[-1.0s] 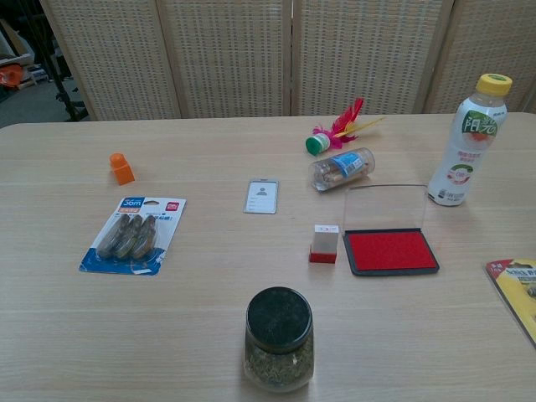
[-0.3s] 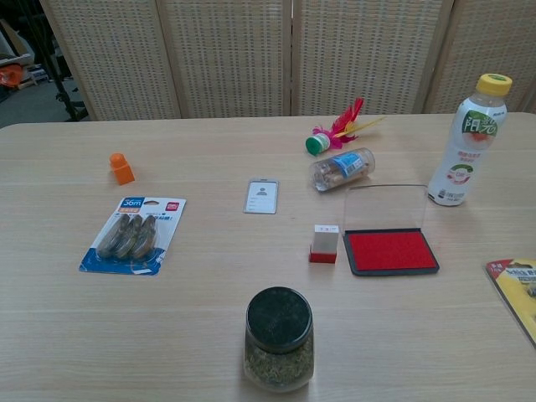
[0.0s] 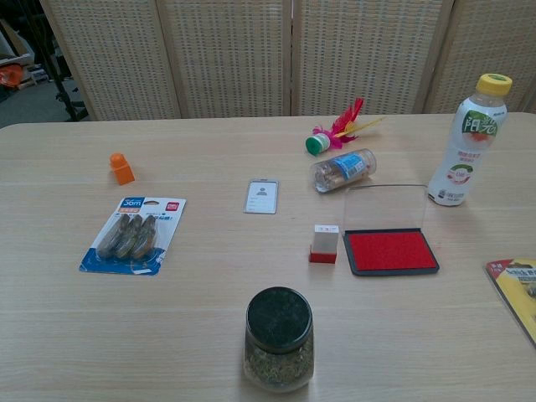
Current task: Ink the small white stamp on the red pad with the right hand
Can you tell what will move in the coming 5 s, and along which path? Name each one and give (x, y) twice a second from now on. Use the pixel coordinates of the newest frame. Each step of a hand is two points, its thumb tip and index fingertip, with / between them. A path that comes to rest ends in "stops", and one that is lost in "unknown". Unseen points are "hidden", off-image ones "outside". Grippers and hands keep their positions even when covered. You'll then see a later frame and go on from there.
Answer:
small white stamp with red base: (324, 244) (324, 244) (324, 244) (324, 244) (324, 244) (324, 244) (324, 244) (324, 244) (325, 243) (344, 234) (389, 215)
right robot hand: outside (523, 197)/(440, 123) (417, 214)/(373, 172) (361, 223)/(338, 203) (343, 240)/(323, 222) (340, 242)/(322, 224) (337, 243)/(321, 224) (334, 243)/(321, 224) (332, 242)/(325, 228) (353, 229)/(345, 218) (400, 209)/(391, 199)

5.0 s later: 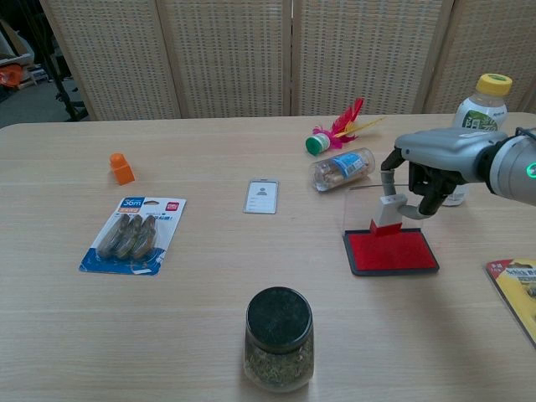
small white stamp with red base: (389, 215) (390, 229) (389, 236) (386, 241) (386, 241) (385, 243) (378, 231) (415, 205) (457, 209) (460, 229) (461, 236)
right robot hand: (400, 209)/(391, 199) (402, 223)/(392, 213) (399, 231)/(391, 220) (396, 236)/(387, 225) (396, 238)/(386, 226) (393, 243)/(383, 229) (387, 230)/(378, 217) (425, 203)/(417, 189) (467, 208)/(460, 194) (471, 230)/(464, 215) (474, 240)/(462, 220)

